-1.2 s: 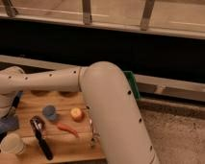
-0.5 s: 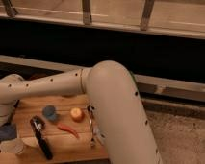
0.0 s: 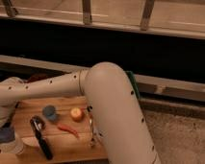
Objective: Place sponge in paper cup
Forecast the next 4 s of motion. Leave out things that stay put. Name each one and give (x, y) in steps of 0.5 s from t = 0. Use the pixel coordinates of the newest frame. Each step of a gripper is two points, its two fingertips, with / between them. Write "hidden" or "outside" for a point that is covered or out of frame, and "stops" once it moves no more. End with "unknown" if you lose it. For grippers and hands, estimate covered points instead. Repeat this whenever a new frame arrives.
blue-gray sponge: (3, 135) (7, 135) (9, 136) (11, 138) (12, 139) (12, 140) (10, 141) stops
robot's right gripper: outside outside outside outside outside/(2, 140) outside/(1, 140) outside outside/(1, 134) outside/(1, 134)

